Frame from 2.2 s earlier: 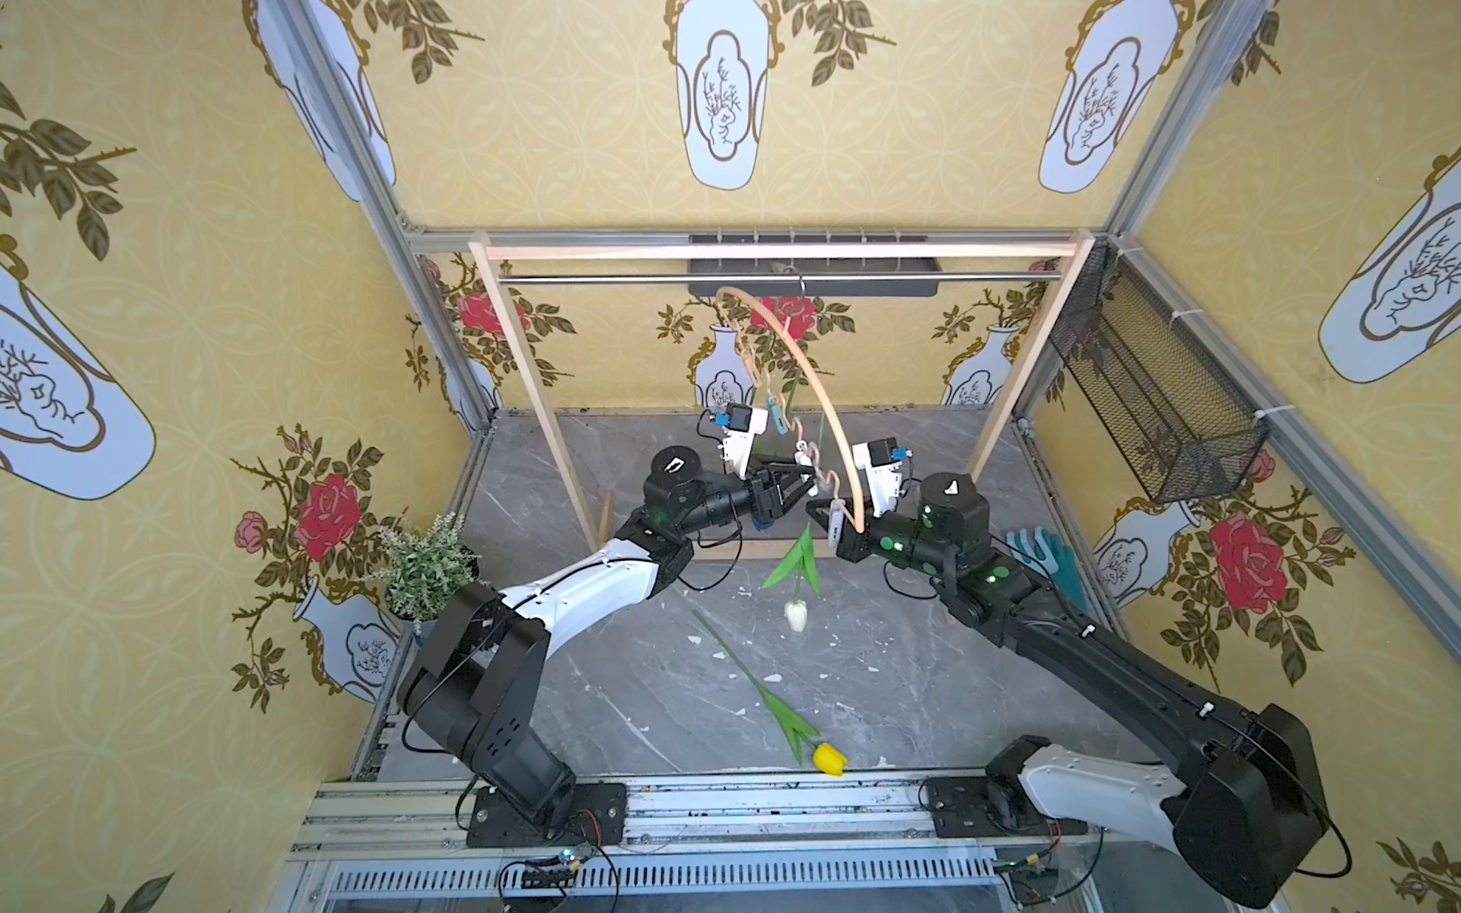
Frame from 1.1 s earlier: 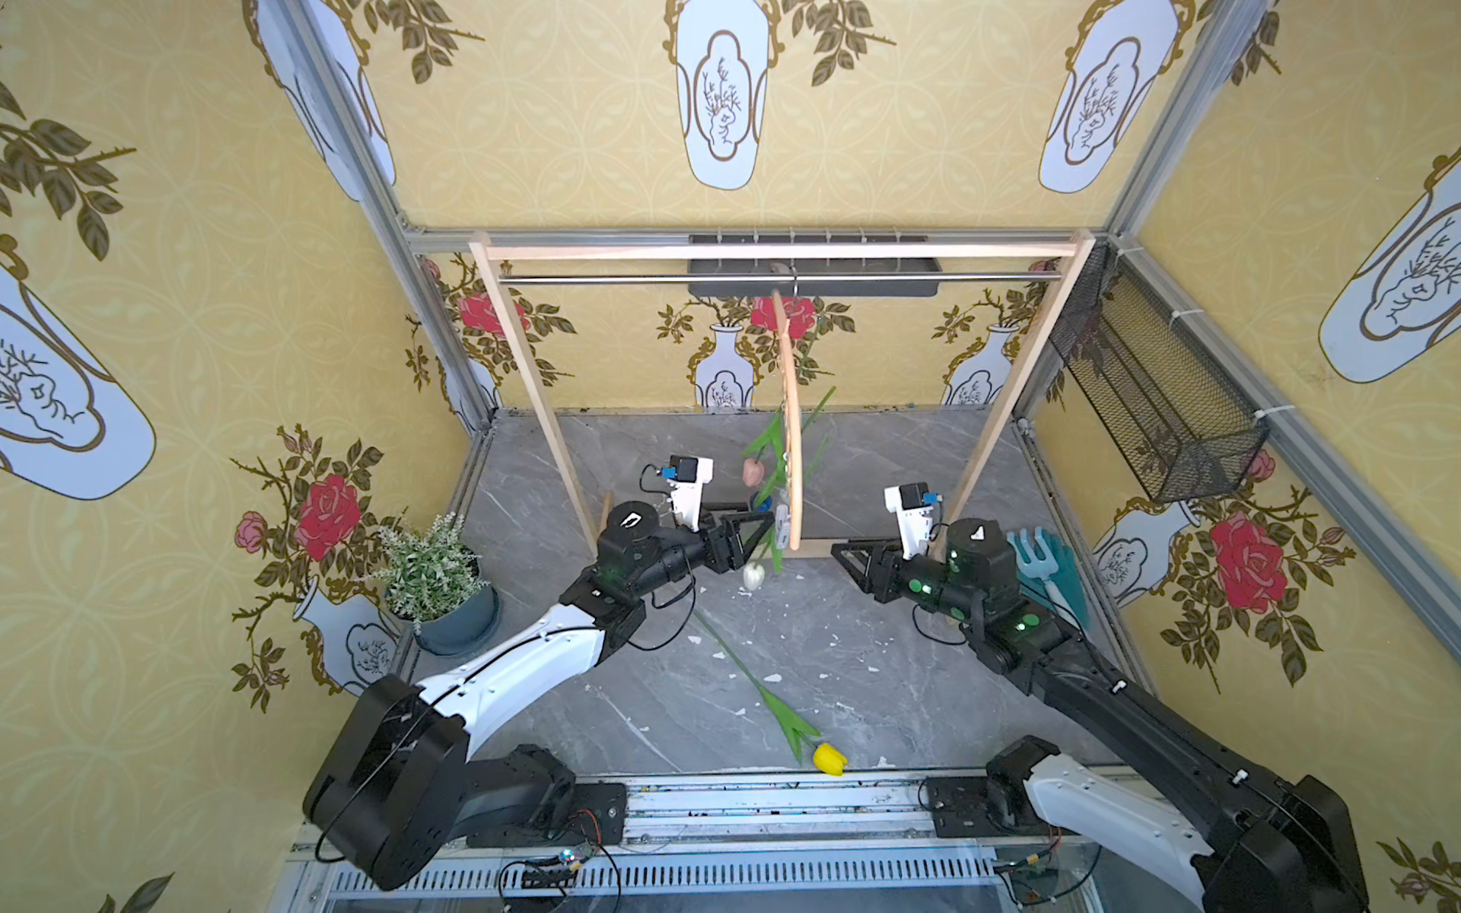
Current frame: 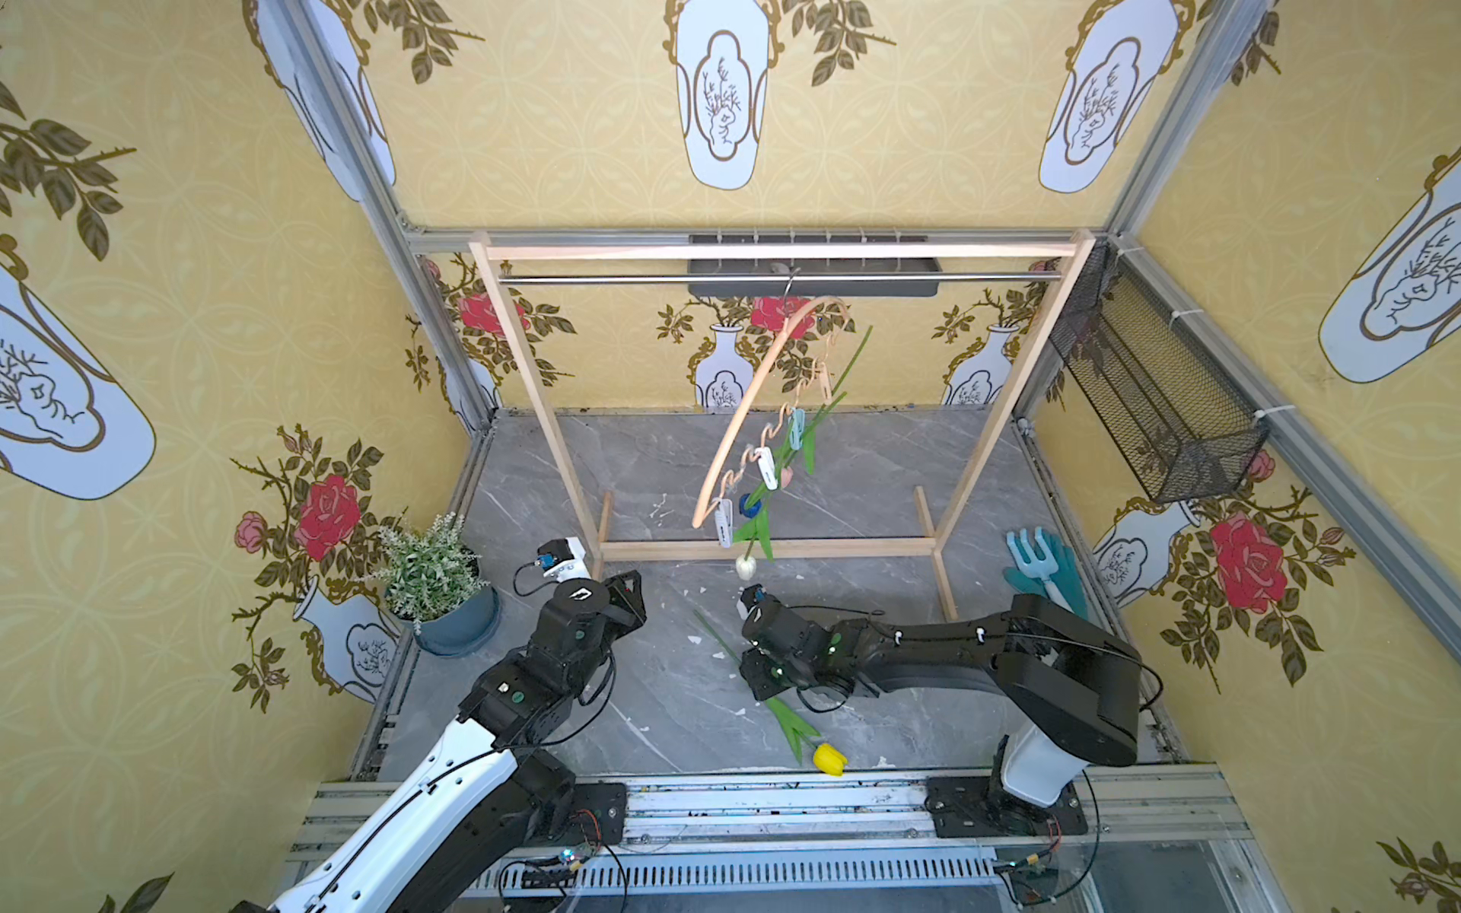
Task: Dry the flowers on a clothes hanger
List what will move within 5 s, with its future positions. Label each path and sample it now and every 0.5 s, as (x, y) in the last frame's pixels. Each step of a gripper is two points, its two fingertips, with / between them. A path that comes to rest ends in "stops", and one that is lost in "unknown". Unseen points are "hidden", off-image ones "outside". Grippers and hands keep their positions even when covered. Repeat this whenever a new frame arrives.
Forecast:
yellow tulip: (783, 710) (770, 714) (765, 684) (757, 669) (746, 662) (740, 659) (748, 666) (747, 670) (748, 668) (747, 672) (761, 677)
white tulip: (756, 523) (740, 507) (732, 498) (733, 498) (737, 502) (739, 504) (737, 503) (743, 507) stops
left gripper: (637, 575)/(644, 607) (639, 577)/(646, 609) (665, 574)/(665, 603) (681, 575)/(679, 597) (692, 578)/(690, 592) (706, 580)/(704, 589) (726, 582)/(726, 589) stops
right gripper: (742, 664)/(756, 694) (723, 666)/(736, 690) (716, 631)/(724, 643) (719, 613)/(725, 622) (725, 606)/(729, 615) (731, 604)/(733, 613) (735, 622)/(735, 629) (731, 626)/(731, 633) (725, 630)/(725, 637) (724, 629)/(725, 636) (736, 637)/(737, 644)

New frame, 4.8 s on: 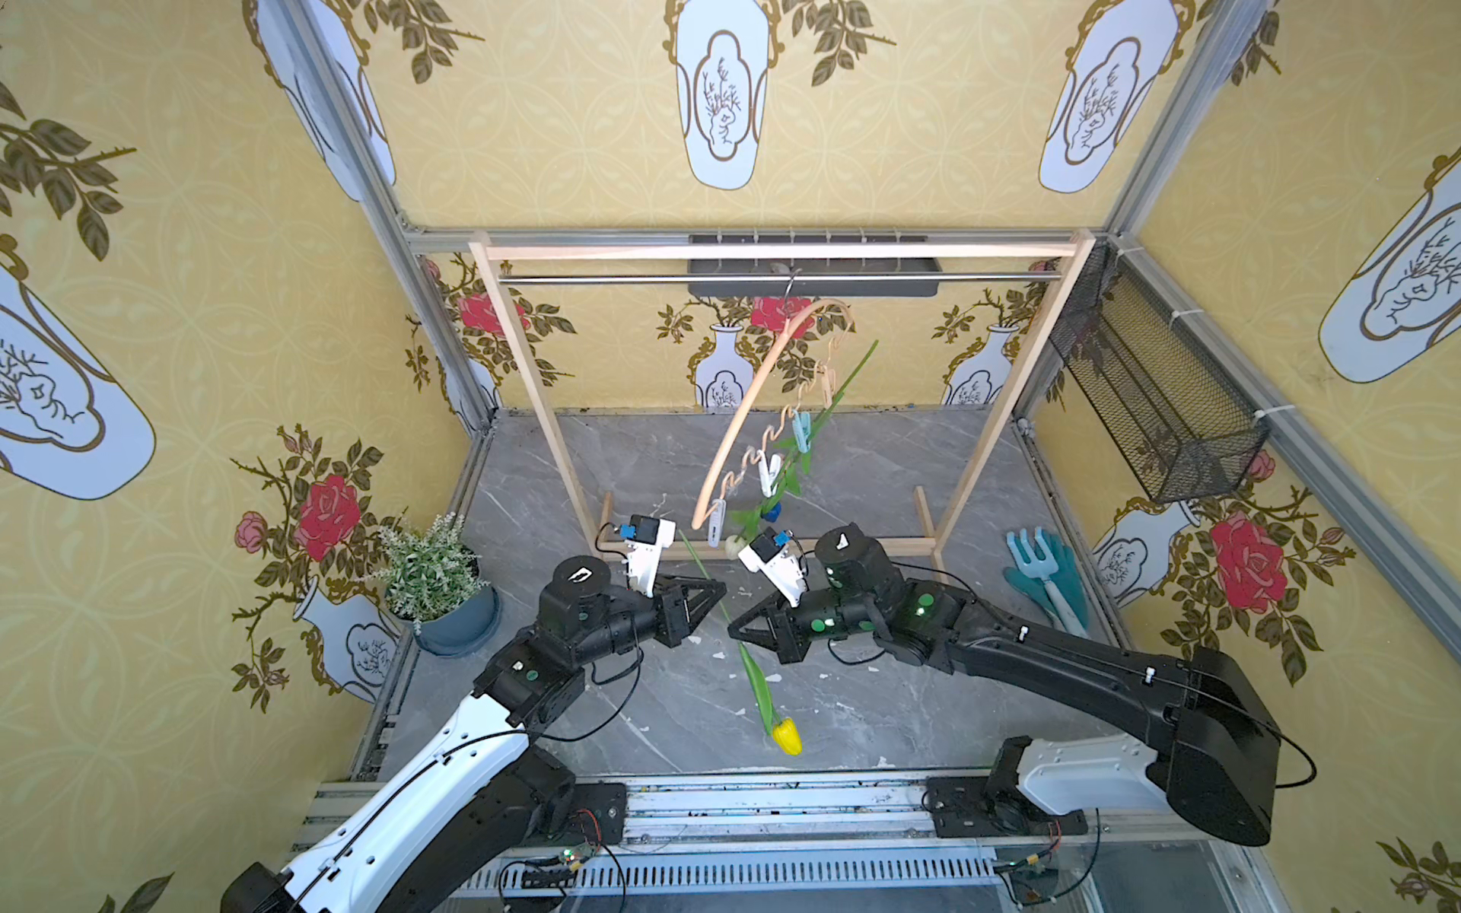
yellow tulip: (751, 669) (776, 689) (822, 678) (868, 605) (897, 573) (879, 579) (838, 596) (821, 598) stops
white tulip: (746, 511) (746, 514) (756, 516) (751, 516) (760, 518) (757, 519) (764, 521) (762, 523) (770, 523) stops
pink tulip: (810, 427) (804, 427) (801, 425) (799, 425) (797, 425) (791, 426) (782, 433) (769, 438) stops
left gripper: (726, 584)/(724, 593) (712, 577)/(708, 593) (669, 532)/(664, 555) (692, 504)/(689, 520) (696, 514)/(694, 525) (719, 510)/(716, 522) (746, 519)/(744, 531) (754, 532)/(754, 549) (759, 520)/(771, 554) (777, 513)/(787, 553) (792, 511)/(799, 546)
right gripper: (728, 628)/(728, 635) (749, 651)/(751, 657) (808, 635)/(810, 641) (870, 561)/(870, 571) (899, 550)/(897, 559) (883, 539)/(883, 548) (833, 551)/(833, 557) (814, 553)/(814, 560) (809, 554)/(809, 561) stops

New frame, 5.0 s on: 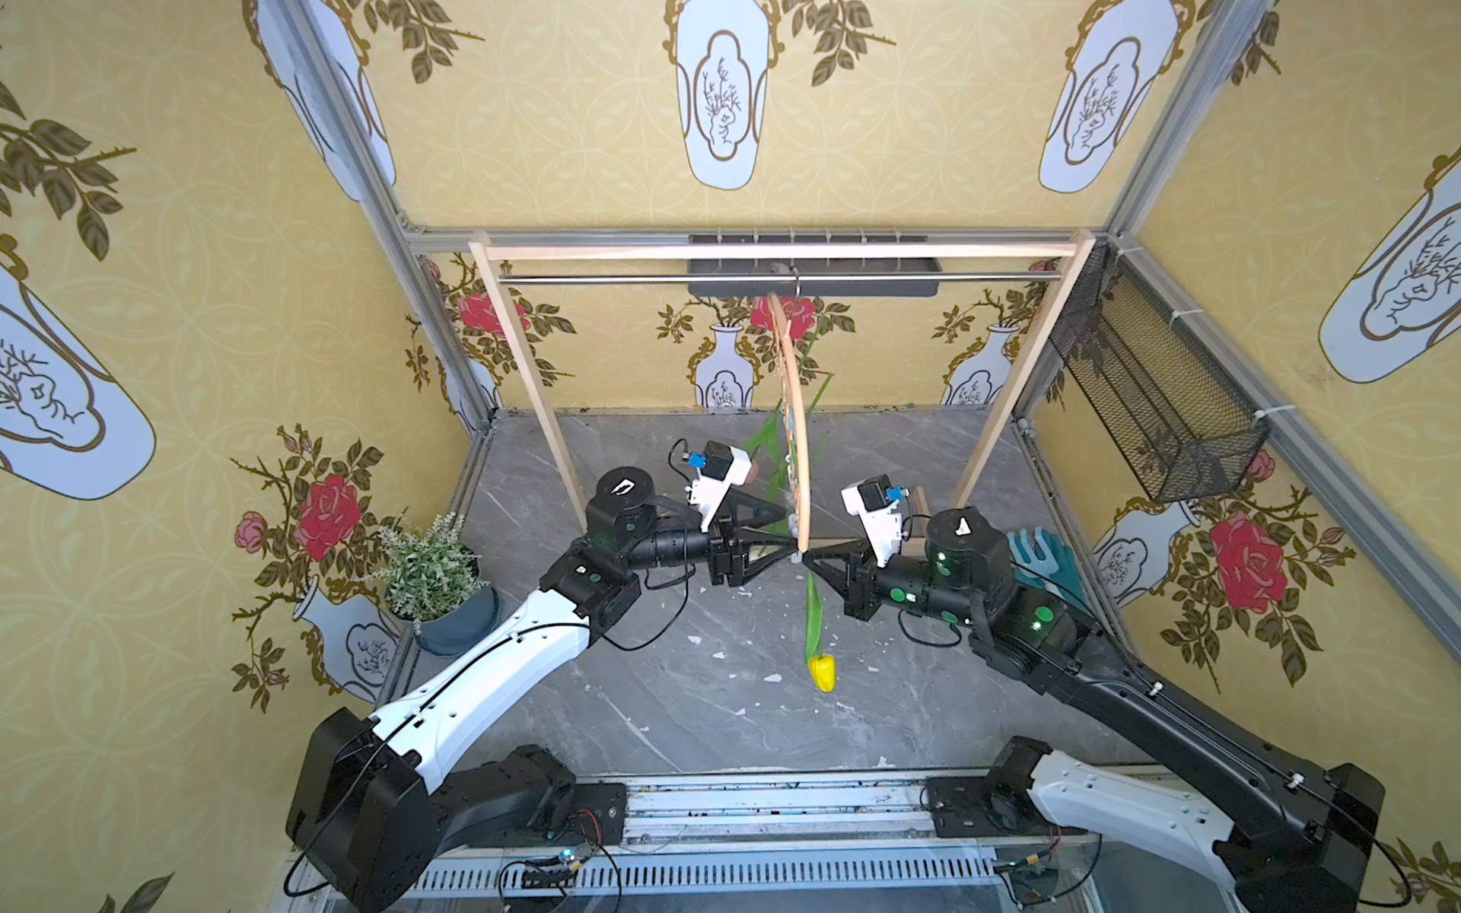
right gripper: (801, 552)/(801, 559) (801, 552)/(801, 559) (801, 552)/(801, 559) (811, 557)/(811, 564) (820, 577)/(820, 584) (813, 577)/(813, 584) (813, 574)/(813, 580) stops

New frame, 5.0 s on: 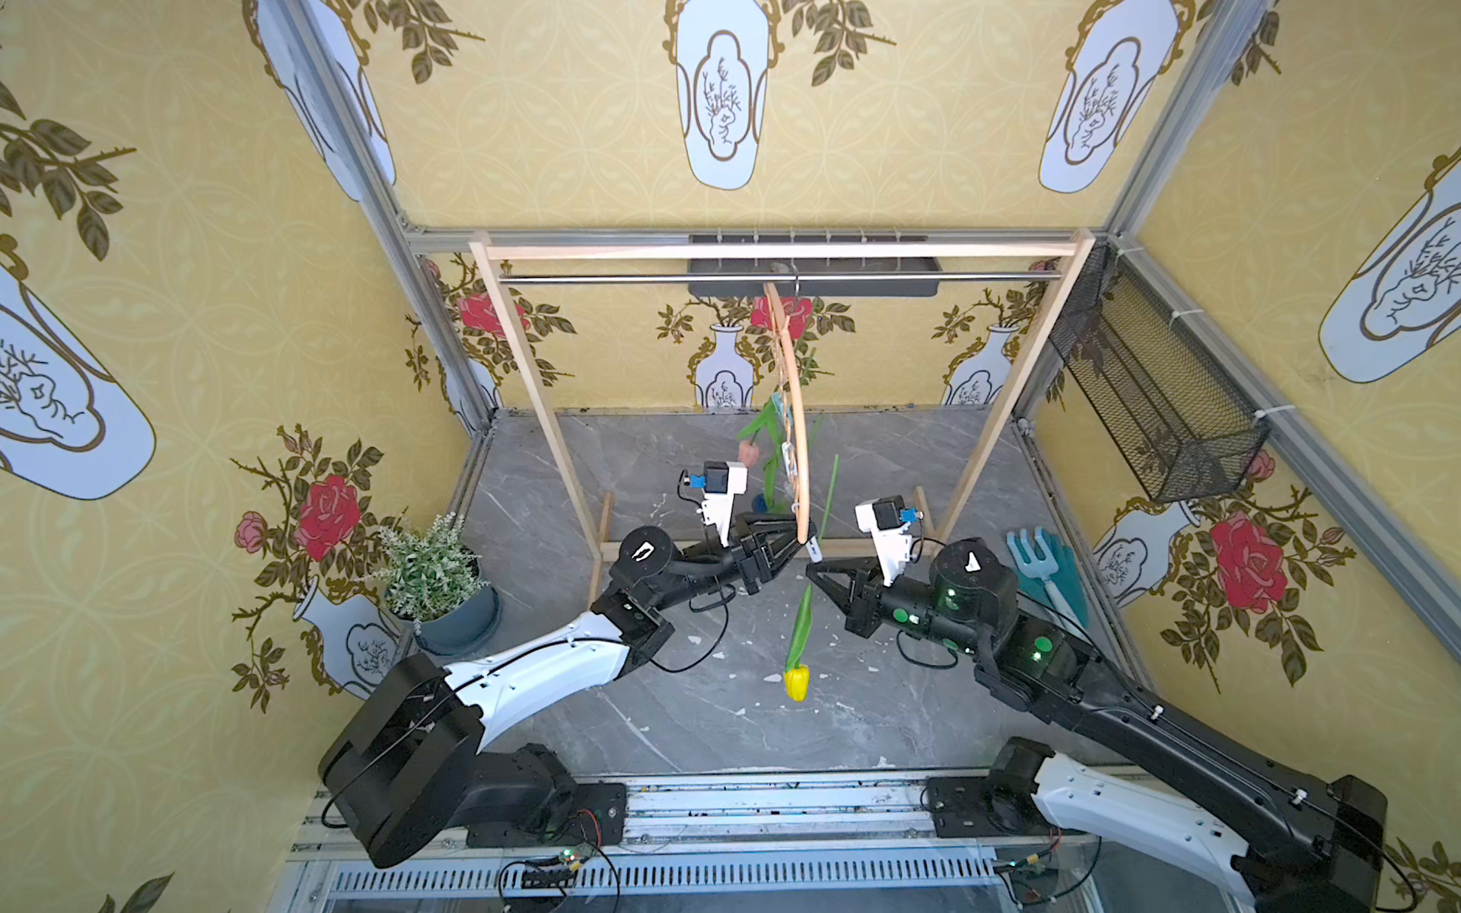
yellow tulip: (808, 607) (810, 609) (810, 613) (809, 614) (808, 614) (809, 614) (810, 614) (809, 607) (795, 556) (805, 573) (799, 567)
left gripper: (806, 523)/(810, 536) (806, 525)/(810, 536) (808, 529)/(816, 540) (806, 535)/(815, 545) (806, 543)/(813, 552) (806, 546)/(812, 555) (806, 549)/(811, 558) (804, 548)/(810, 559) (792, 536)/(808, 559) (742, 529)/(773, 550) (632, 514)/(662, 535)
right gripper: (806, 566)/(806, 573) (808, 568)/(808, 575) (808, 570)/(808, 577) (806, 572)/(806, 579) (804, 573)/(804, 580) (804, 572)/(804, 579) (805, 571)/(805, 578) (810, 571)/(808, 578) (839, 571)/(823, 583) (892, 574)/(892, 614) (935, 577)/(921, 621)

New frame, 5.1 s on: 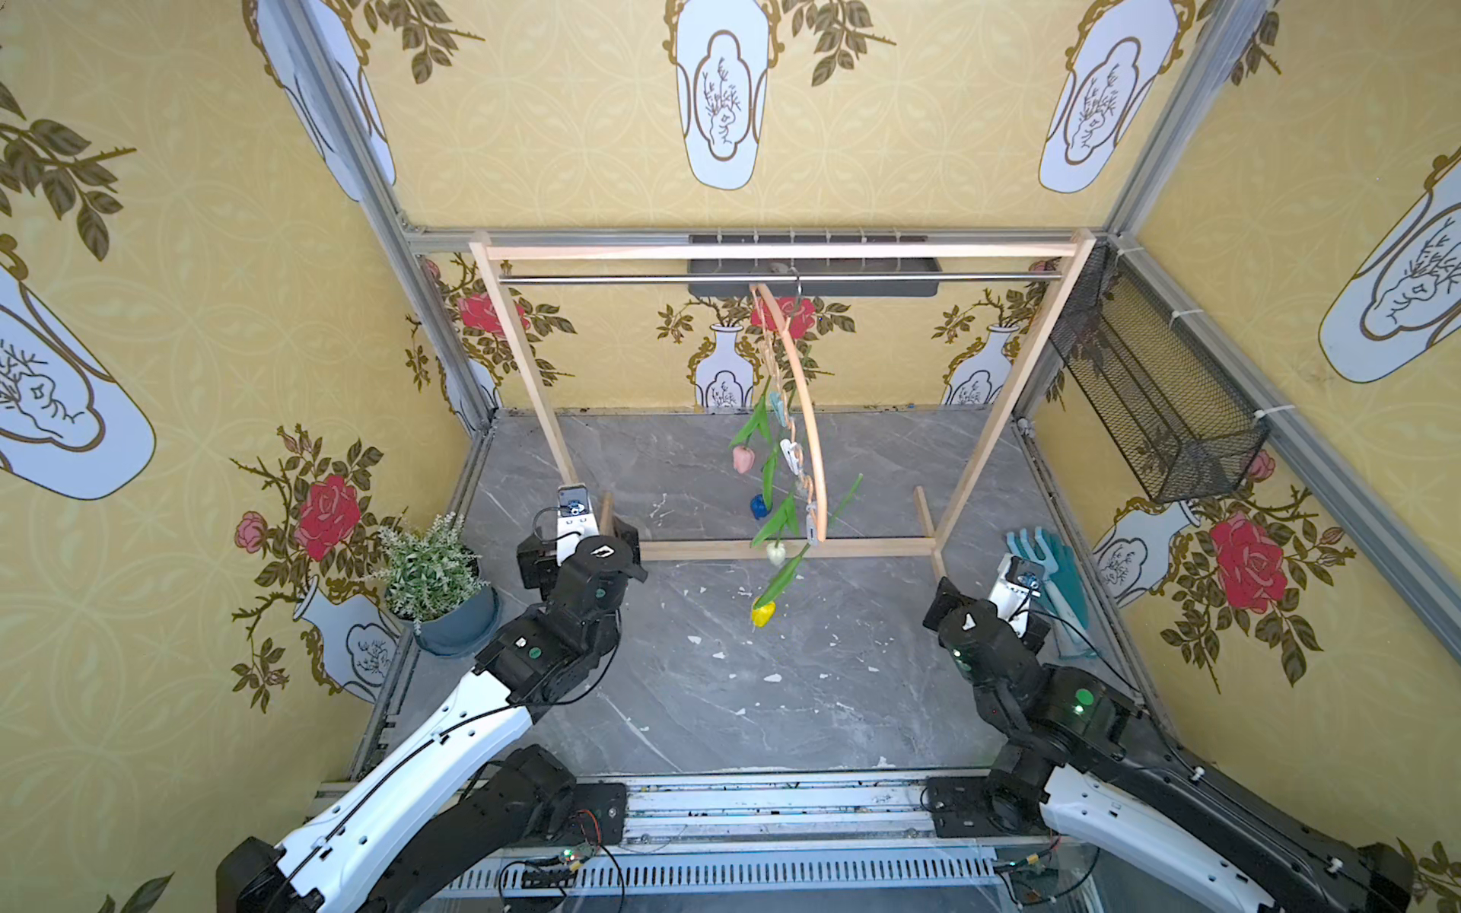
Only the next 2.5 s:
left gripper: (607, 511)/(637, 532) (535, 531)/(565, 544) (529, 535)/(549, 541) (575, 548)/(587, 557) stops
right gripper: (943, 577)/(925, 621) (1013, 576)/(993, 599) (983, 566)/(968, 593) (972, 550)/(959, 584) stops

